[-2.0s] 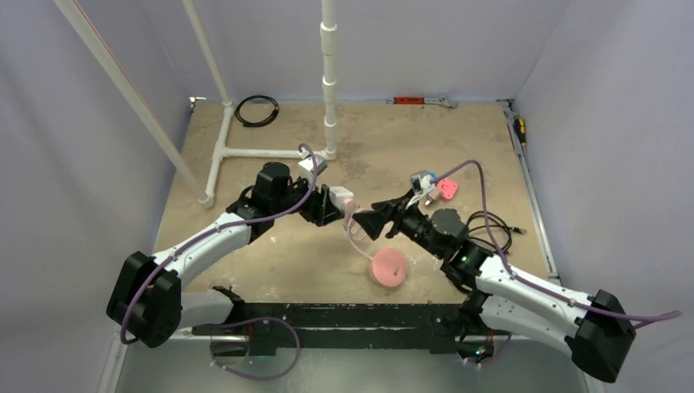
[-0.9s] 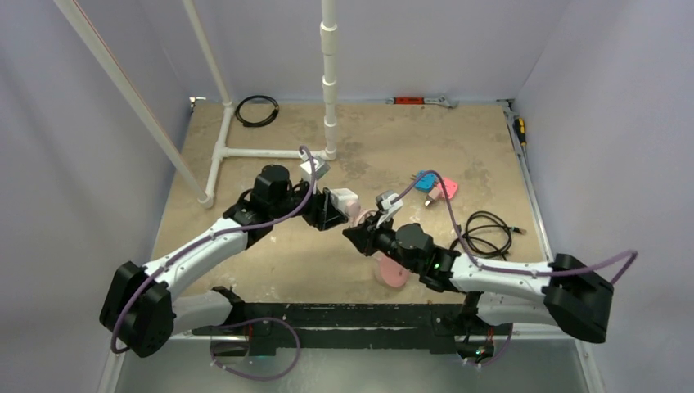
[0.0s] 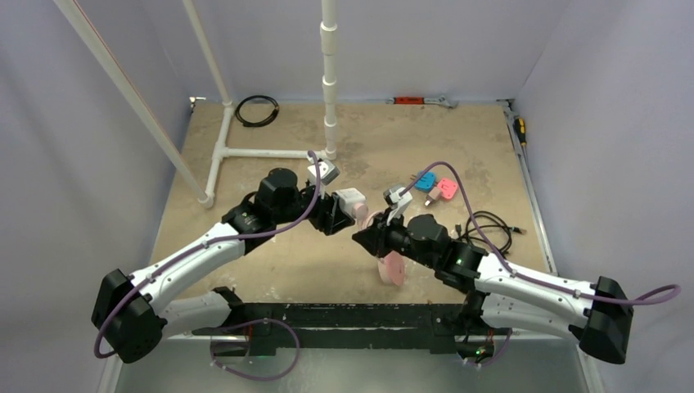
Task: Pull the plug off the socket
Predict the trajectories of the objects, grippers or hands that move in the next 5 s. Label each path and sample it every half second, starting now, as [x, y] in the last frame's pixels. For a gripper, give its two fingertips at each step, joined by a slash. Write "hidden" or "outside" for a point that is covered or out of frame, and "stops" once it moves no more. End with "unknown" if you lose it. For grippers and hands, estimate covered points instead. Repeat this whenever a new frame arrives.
pink plug: [361, 211] [363, 210] [362, 209] [361, 208] [354, 204] [353, 204] [351, 203] [354, 203] [360, 204] [364, 204] [348, 201]
round pink power strip: [391, 267] [390, 267] [385, 267] [377, 265] stops

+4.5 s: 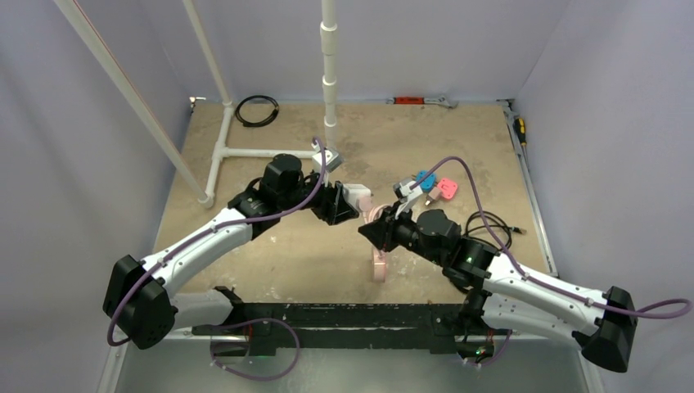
white cube socket: [356, 196] [340, 195] [323, 193] [326, 197] [330, 202] [330, 204] [330, 205] [333, 205] [339, 204] [346, 202] [354, 199]
pink plug: [365, 204] [349, 201] [332, 198] [334, 201] [338, 205] [339, 208] [338, 211] [341, 212] [348, 212] [355, 211] [363, 208]
round pink power strip: [380, 264] [375, 265] [370, 266] [372, 274] [375, 282] [375, 286] stops
robot's left gripper: [342, 199]/[354, 210] [344, 198]/[355, 209] [309, 196]/[324, 201] [318, 205]/[333, 215] [318, 205]/[333, 215] [319, 205]/[334, 215] [317, 207]/[332, 216] [320, 208]/[335, 216] [323, 207]/[337, 215] [329, 207]/[341, 216] [333, 194]/[346, 213]
robot's right gripper: [359, 228]/[363, 226] [360, 228]/[364, 226] [342, 233]/[365, 222] [347, 215]/[368, 211] [338, 210]/[352, 208] [337, 205]/[346, 205] [336, 207]/[342, 208] [341, 208]/[345, 210] [341, 209]/[349, 209] [346, 210]/[355, 210] [359, 205]/[367, 203]

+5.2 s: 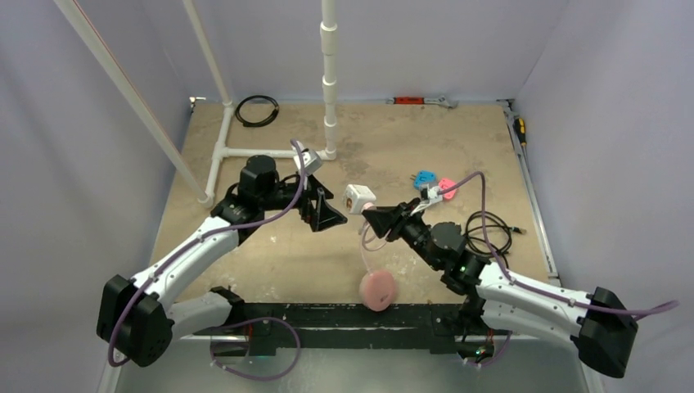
white cube socket: [359, 199] [358, 201] [357, 204] [354, 209] [351, 211] [343, 208] [337, 208] stops
pink plug: [368, 208] [367, 212] [366, 216] [364, 220] [361, 221] [352, 215] [347, 214] stops
robot's left gripper: [335, 195]/[346, 218] [337, 190]/[350, 211] [346, 197]/[358, 215] [349, 203]/[359, 219] [348, 205]/[355, 216] [334, 204]/[346, 212] [329, 204]/[341, 211] [328, 204]/[341, 210] [327, 204]/[339, 211] [326, 204]/[338, 210] [326, 198]/[338, 205]
robot's right gripper: [365, 210]/[373, 207] [369, 215]/[377, 210] [362, 220]/[370, 214] [359, 225]/[367, 219] [357, 224]/[367, 217] [345, 215]/[365, 206] [340, 223]/[358, 215] [341, 215]/[354, 210] [336, 218]/[347, 213] [340, 215]/[344, 213] [341, 212]/[348, 208]

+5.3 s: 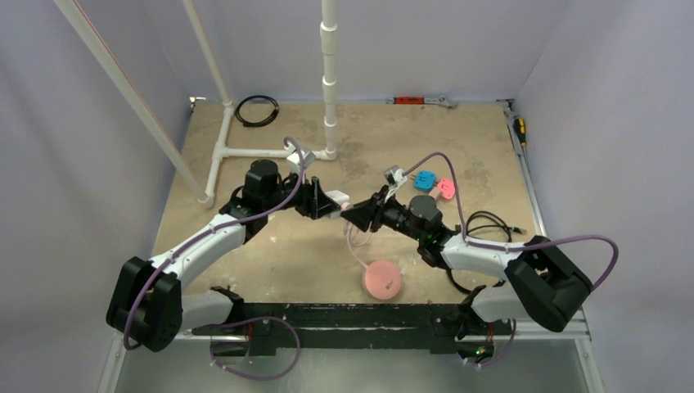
round pink power strip: [383, 279] [379, 280] [384, 279] [391, 278] [394, 277] stops
robot's left gripper: [328, 198]/[338, 205] [317, 202]/[330, 208] [326, 202]/[326, 202] [331, 190]/[346, 207] [341, 205]/[349, 214] stops
robot's right gripper: [344, 211]/[350, 207] [331, 215]/[340, 211] [337, 222]/[346, 218] [352, 224]/[360, 219] [351, 221]/[358, 216] [346, 218]/[355, 213] [348, 215]/[357, 211] [345, 220]/[354, 216] [349, 216]/[359, 212] [346, 220]/[356, 216] [353, 214]/[363, 211]

